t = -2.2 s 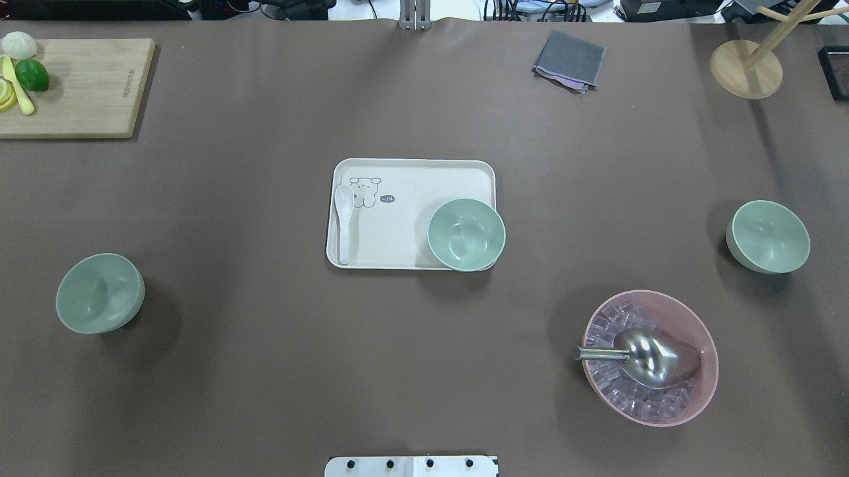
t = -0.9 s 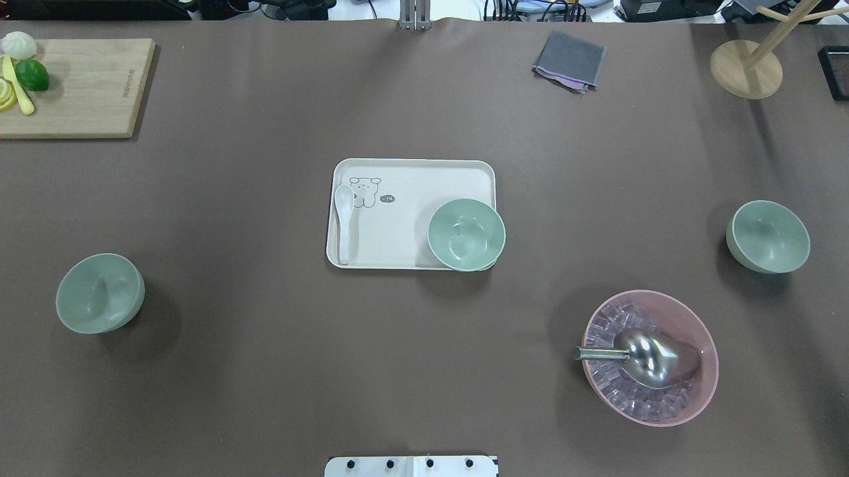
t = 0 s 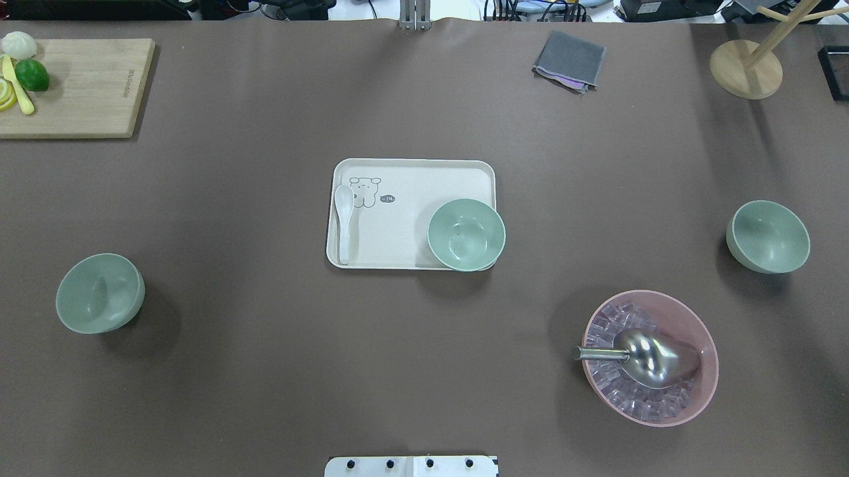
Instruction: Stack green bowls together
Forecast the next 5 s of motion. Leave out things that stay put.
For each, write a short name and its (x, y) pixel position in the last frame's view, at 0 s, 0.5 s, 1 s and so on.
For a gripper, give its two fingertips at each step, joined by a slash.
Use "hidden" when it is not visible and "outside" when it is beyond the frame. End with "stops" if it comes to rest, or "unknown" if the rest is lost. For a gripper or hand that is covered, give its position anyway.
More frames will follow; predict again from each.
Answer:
green bowl: (100, 293) (100, 293) (100, 293) (100, 293) (100, 293) (100, 293) (100, 293) (100, 293) (113, 288) (132, 281) (194, 248)
robot's left gripper: outside outside outside/(11, 196) (18, 241)/(63, 253) (39, 264)/(74, 276) (61, 274)/(76, 279) (61, 276)/(72, 280) (64, 277)/(73, 281) (72, 280)/(75, 281) (92, 271)/(94, 271) (158, 235)/(160, 236)

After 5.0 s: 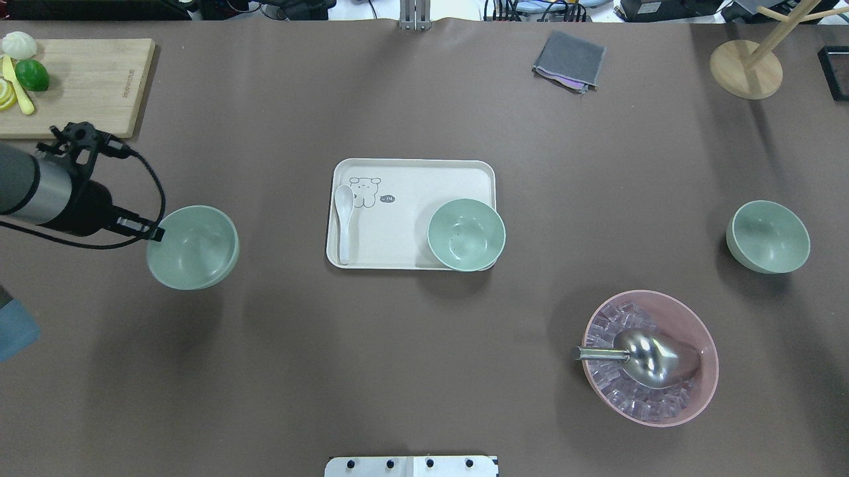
green bowl: (192, 248) (317, 228) (426, 223) (468, 212) (473, 216) (465, 232) (468, 236) stops
robot's left gripper: (157, 235)/(159, 236) (279, 222)/(281, 223) (391, 221)/(393, 221) (429, 211)/(431, 210) (430, 218)/(432, 218) (426, 233)/(428, 233) (428, 236)/(430, 236) (425, 235)/(438, 235) (397, 219)/(445, 218) (256, 191)/(310, 203) (48, 142)/(92, 171)

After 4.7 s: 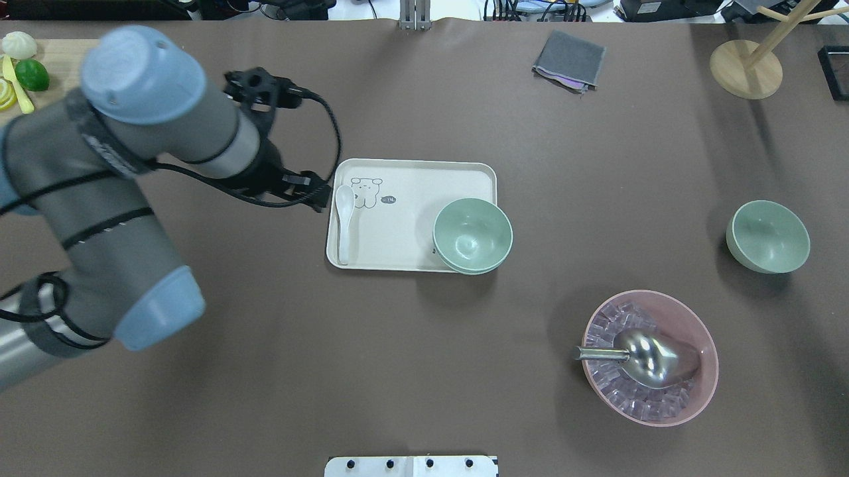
green bowl: (768, 237) (768, 237) (768, 237) (768, 237) (768, 237) (768, 237) (768, 237) (769, 237) (757, 212) (731, 165) (689, 124)
robot's left gripper: (169, 167)/(219, 188) outside outside outside outside stops
robot's right gripper: outside outside (847, 211)/outside (822, 223)/outside (793, 231)/(837, 231) (795, 236)/(827, 236) (797, 237)/(820, 237) (800, 235)/(808, 235) (790, 216)/(792, 216) (771, 163)/(773, 163) (733, 124)/(736, 124)

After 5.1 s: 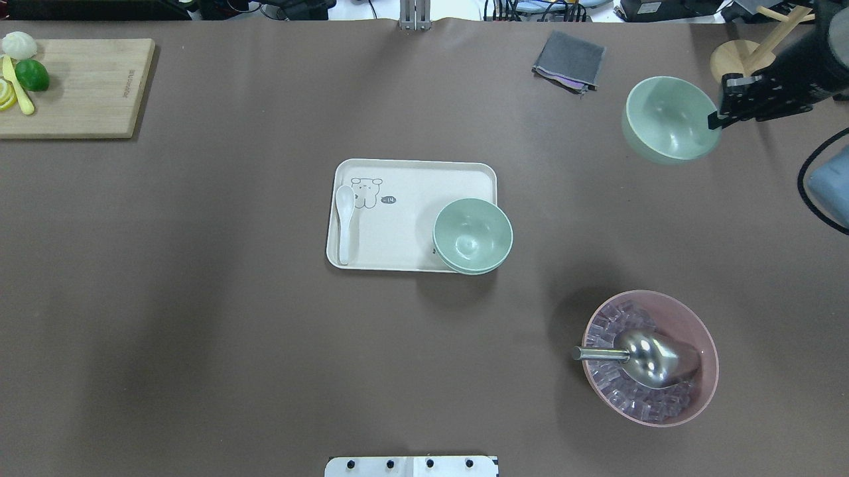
green bowl: (671, 121) (575, 149) (497, 194) (482, 219) (478, 227) stops
robot's right gripper: (712, 123)/(715, 123) (595, 159)/(598, 159) (535, 207)/(538, 208) (518, 236)/(520, 237) (517, 238)/(519, 239) (511, 241)/(514, 242) (509, 244)/(511, 245) (509, 244)/(511, 245) (503, 234)/(521, 240) (505, 195)/(554, 211) (547, 165)/(600, 178)

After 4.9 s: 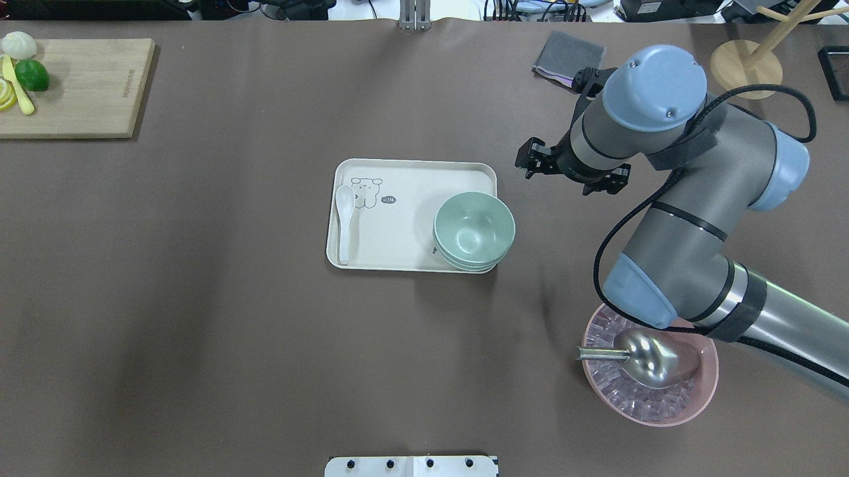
robot's right gripper: (531, 173)/(583, 188) (611, 146)/(666, 152) (750, 137)/(809, 135) outside outside outside outside outside stops

